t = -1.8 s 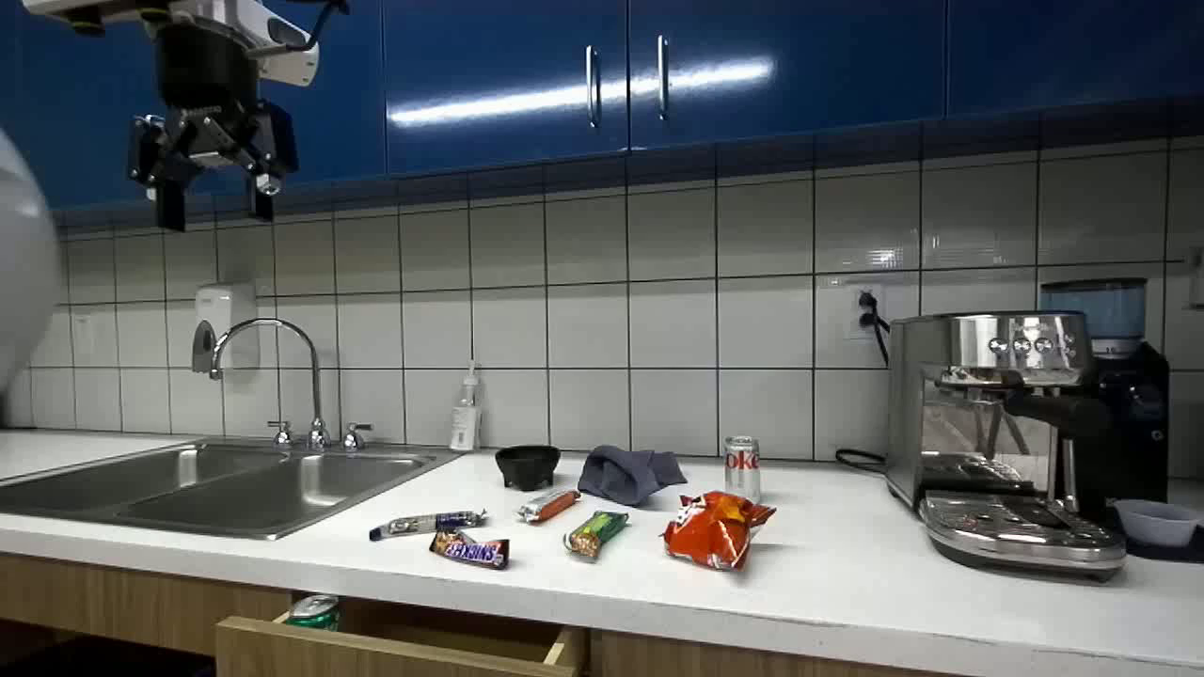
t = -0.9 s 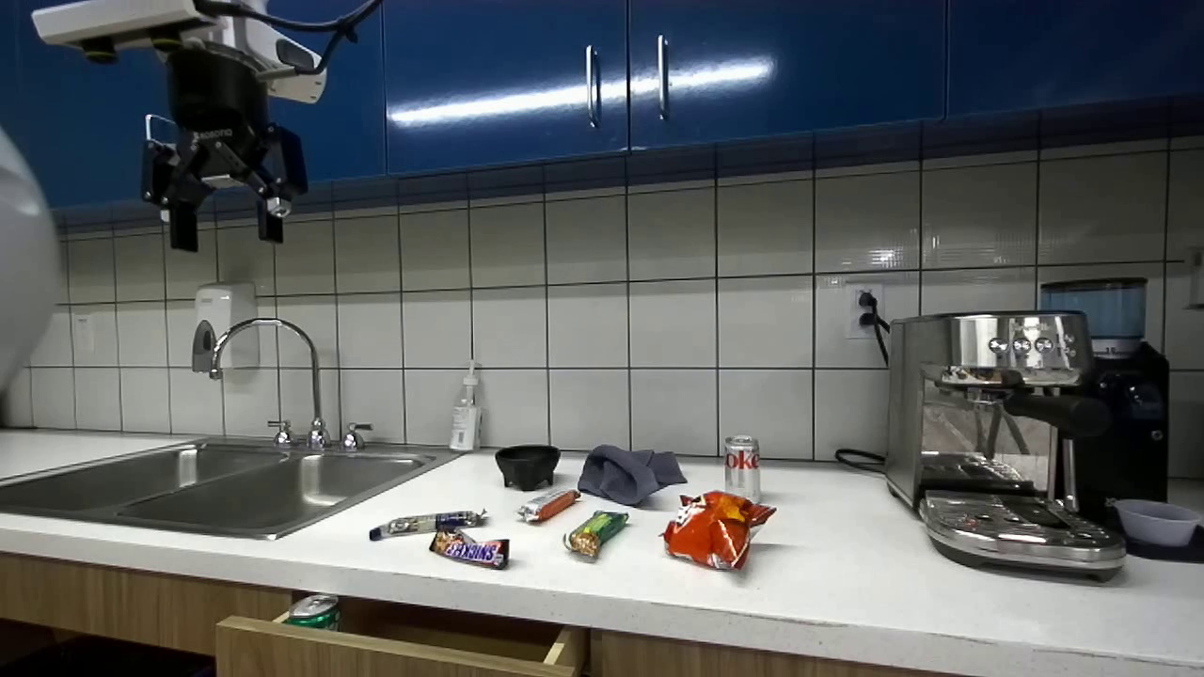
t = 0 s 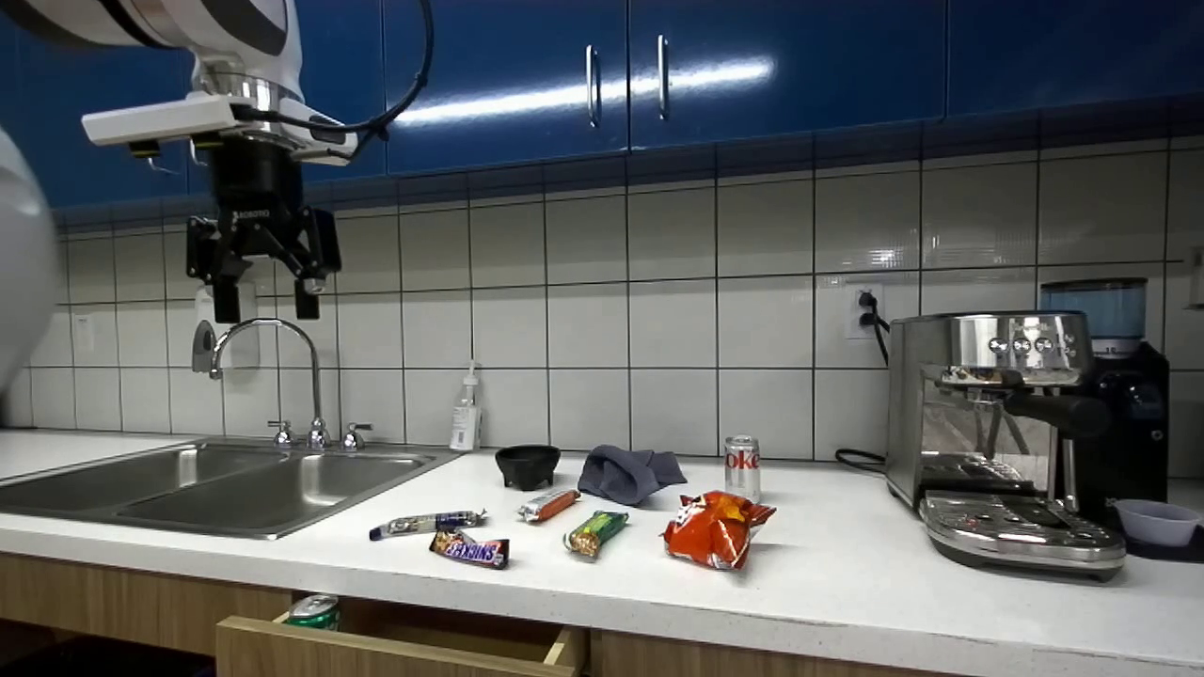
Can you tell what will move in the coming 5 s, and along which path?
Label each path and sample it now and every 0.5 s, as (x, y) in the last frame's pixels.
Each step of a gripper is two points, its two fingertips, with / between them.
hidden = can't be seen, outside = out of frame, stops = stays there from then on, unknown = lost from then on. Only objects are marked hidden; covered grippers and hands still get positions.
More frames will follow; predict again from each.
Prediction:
gripper: (310, 317)/(233, 321) (325, 366)/(248, 368) (332, 432)/(255, 431) (342, 456)/(267, 456) (342, 456)/(267, 456) (354, 463)/(281, 462) (378, 492)/(308, 489) (385, 533)/(315, 529) (402, 556)/(336, 551) (412, 575)/(347, 570) (410, 590)/(350, 582)

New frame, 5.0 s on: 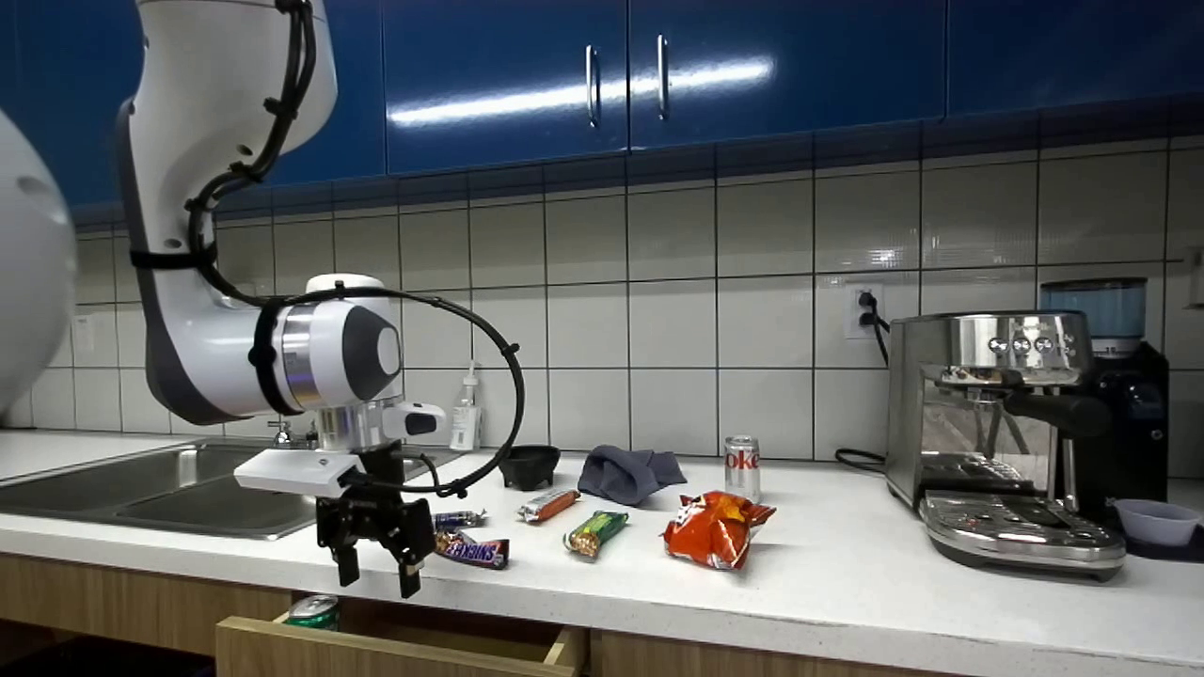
green soda can: (314, 619) (314, 619) (314, 619) (314, 619) (313, 620) (305, 625) (286, 635) (262, 649) (238, 662) (216, 671) (202, 675)
gripper: (410, 590)/(350, 582) (412, 608)/(355, 597) (417, 621)/(360, 606) (424, 630)/(361, 617) (424, 644)/(357, 634) (411, 650)/(341, 641) (395, 666)/(325, 656) outside outside outside outside

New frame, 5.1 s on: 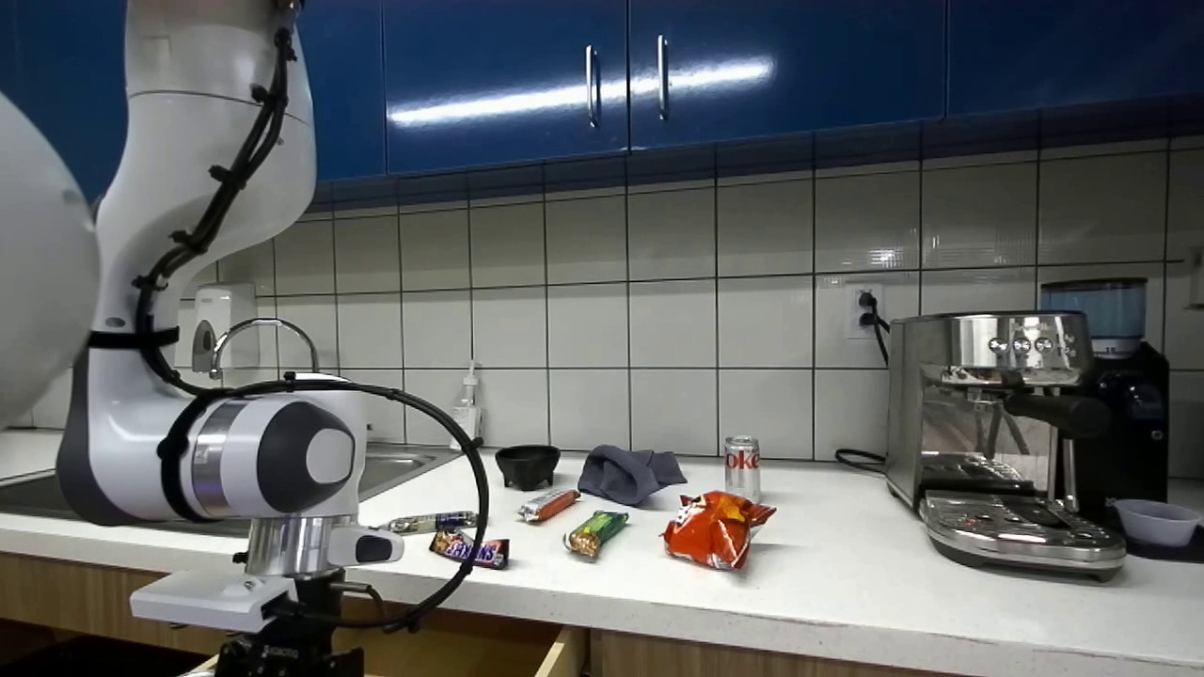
gripper: outside outside outside (369, 633)/(304, 626) (385, 582)/(323, 578) (394, 559)/(337, 554) (412, 555)/(362, 546) (425, 552)/(384, 537) (431, 545)/(377, 539) (464, 530)/(393, 534) (477, 534)/(403, 545)

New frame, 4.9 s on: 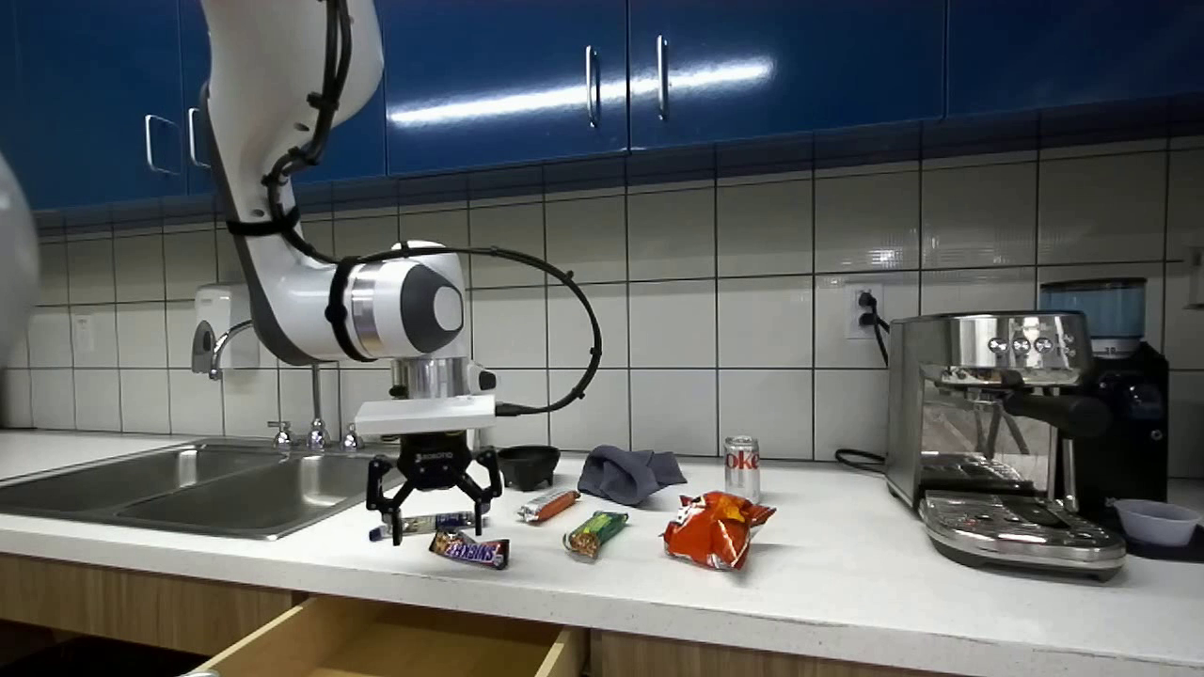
gripper: (476, 532)/(401, 542) (491, 538)/(419, 553) (500, 532)/(434, 548) (502, 530)/(437, 546) (500, 531)/(434, 547) (487, 523)/(416, 531) (466, 519)/(401, 519) (473, 527)/(421, 522) (484, 535)/(438, 528) (496, 541)/(453, 533) (501, 546)/(460, 536)

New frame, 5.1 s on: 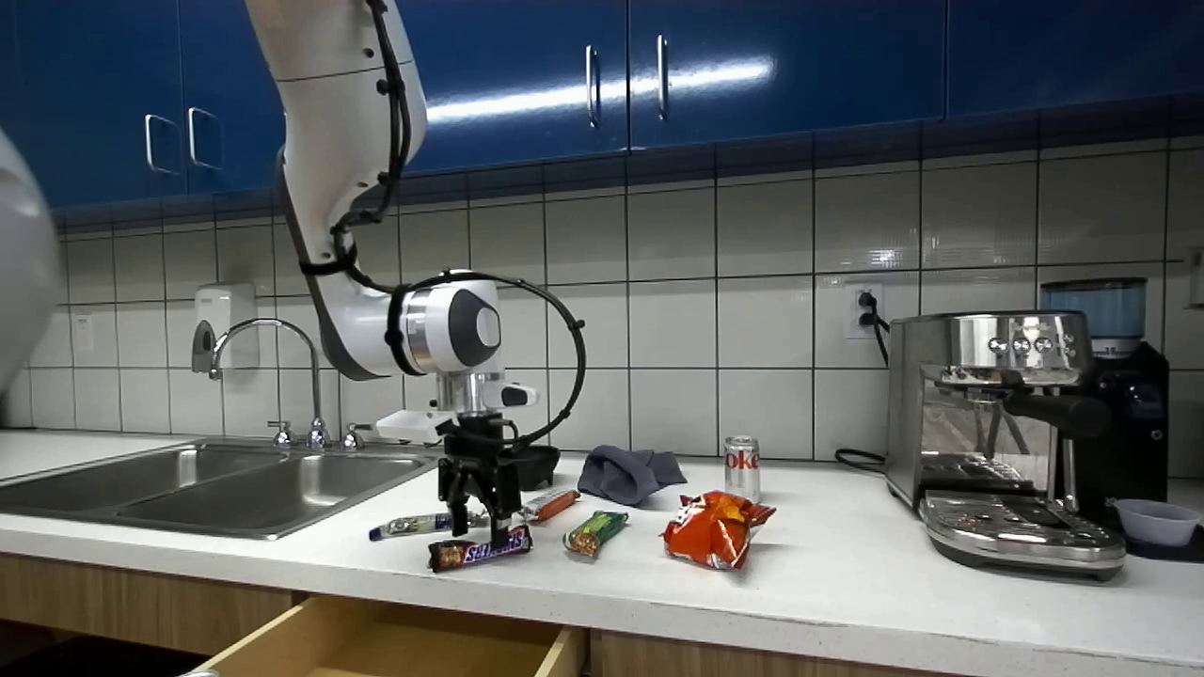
Snickers bar: (480, 549) (474, 547) (468, 544) (462, 541) (443, 533) (421, 541) (397, 568) (382, 591) (371, 611) hidden hidden
gripper: (501, 546)/(460, 536) (492, 553)/(472, 546) (486, 553)/(479, 550) (479, 550)/(473, 547) (466, 538)/(459, 534) (440, 551)/(433, 547) (419, 579)/(412, 574) (399, 612)/(393, 606) (389, 630)/(385, 623) (388, 649)/(386, 641) (391, 658)/(381, 626)

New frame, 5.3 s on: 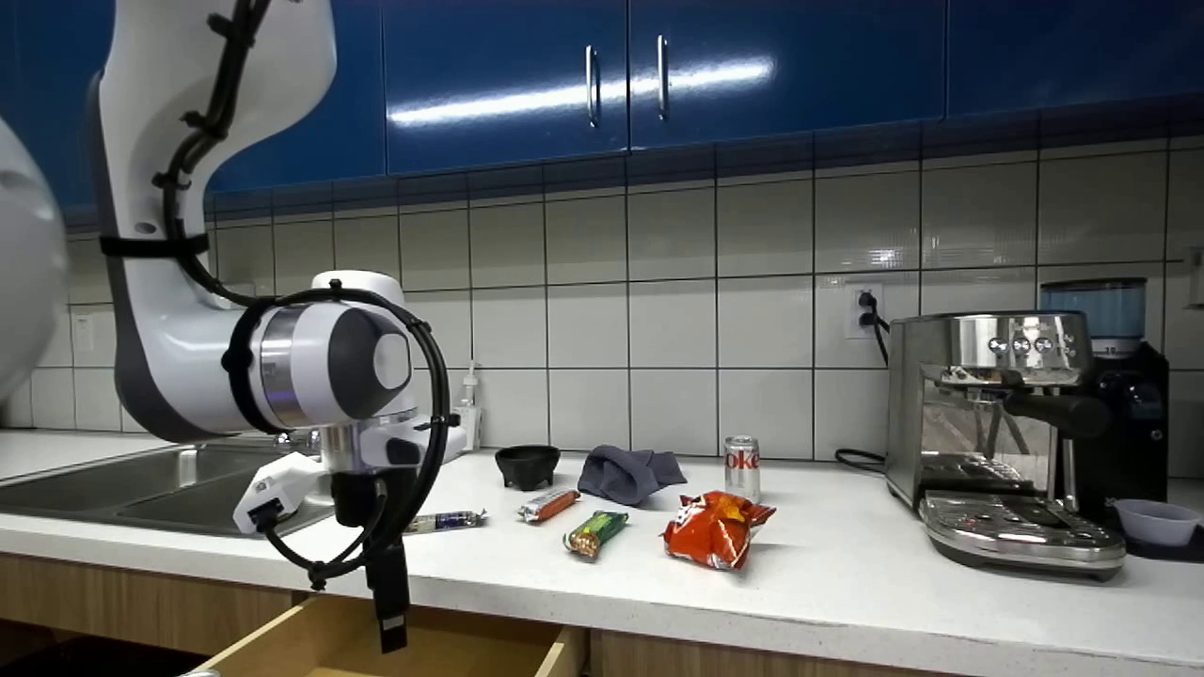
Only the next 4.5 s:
gripper: (397, 645)/(382, 604) (405, 628)/(388, 589) (409, 620)/(392, 582) (412, 606)/(394, 569) (412, 568)/(385, 538) (425, 529)/(396, 503) (425, 521)/(401, 496) (427, 518)/(404, 499) (389, 491)/(366, 478) (421, 517)/(399, 503)

